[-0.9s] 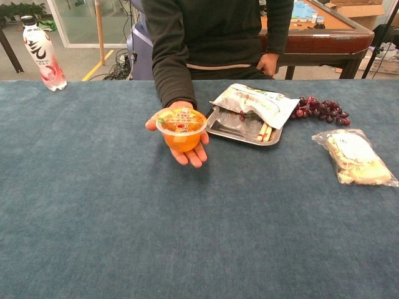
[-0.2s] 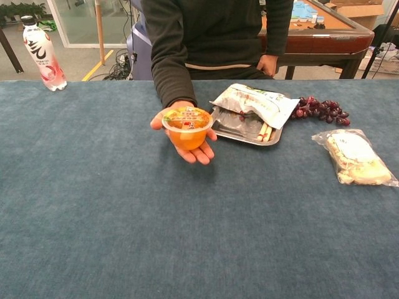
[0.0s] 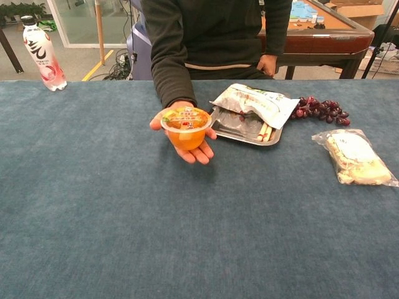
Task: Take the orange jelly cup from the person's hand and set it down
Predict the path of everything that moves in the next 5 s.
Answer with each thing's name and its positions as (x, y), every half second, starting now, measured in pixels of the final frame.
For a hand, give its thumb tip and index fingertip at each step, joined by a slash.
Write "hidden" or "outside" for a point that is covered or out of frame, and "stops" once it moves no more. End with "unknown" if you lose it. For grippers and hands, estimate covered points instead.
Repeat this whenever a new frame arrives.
orange jelly cup: (186, 128) (186, 127) (185, 128) (185, 128) (187, 128) (190, 127) (182, 128) (144, 106) (119, 127) (111, 143) (111, 146)
white robot hand: outside (56, 120)/(99, 45) (125, 126)/(177, 69) (147, 132)/(195, 85) (163, 140)/(209, 101) (175, 144)/(216, 113) (173, 143)/(206, 116) (137, 122)/(167, 94) (111, 143)/(142, 114) (101, 156)/(135, 117) (69, 133)/(98, 82)
human hand on the left: (152, 126)/(192, 162) (164, 142)/(190, 162) (168, 143)/(190, 163) (168, 144)/(191, 162) (169, 143)/(192, 162) (170, 143)/(193, 160) (165, 144)/(185, 163) (165, 142)/(183, 155) (166, 141)/(185, 152) stops

